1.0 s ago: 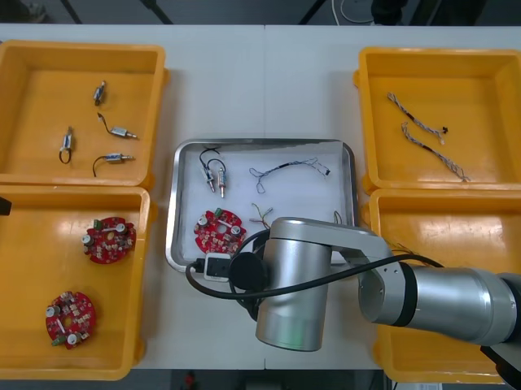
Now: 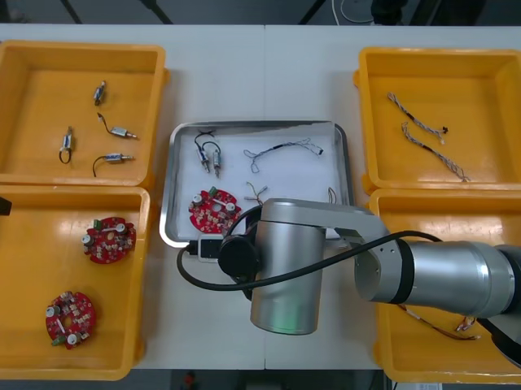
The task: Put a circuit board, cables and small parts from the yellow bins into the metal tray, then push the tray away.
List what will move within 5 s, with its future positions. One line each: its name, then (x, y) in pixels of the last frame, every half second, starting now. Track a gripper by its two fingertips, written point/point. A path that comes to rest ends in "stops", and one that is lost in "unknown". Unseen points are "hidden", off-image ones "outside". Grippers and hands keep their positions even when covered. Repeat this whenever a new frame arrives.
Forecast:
metal tray: (257, 183) (259, 153) (262, 123) (263, 104) (263, 98) (263, 95) stops
right gripper: (258, 243)/(258, 250) (257, 207)/(257, 215) (256, 172)/(256, 179) (256, 151)/(256, 159) (257, 146)/(256, 153) (258, 143)/(257, 151) (262, 144)/(260, 152) (273, 157)/(270, 164) (297, 157)/(293, 165) (348, 154)/(347, 163) (415, 166)/(417, 178)

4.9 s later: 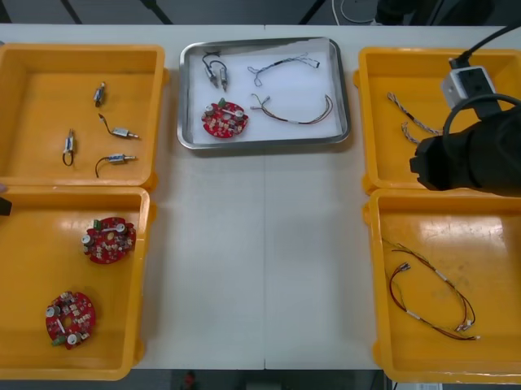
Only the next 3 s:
right gripper: (409, 159)/(411, 171) (438, 192)/(439, 204) (467, 225)/(468, 238) (496, 258)/(496, 271) (494, 256)/(494, 269) stops

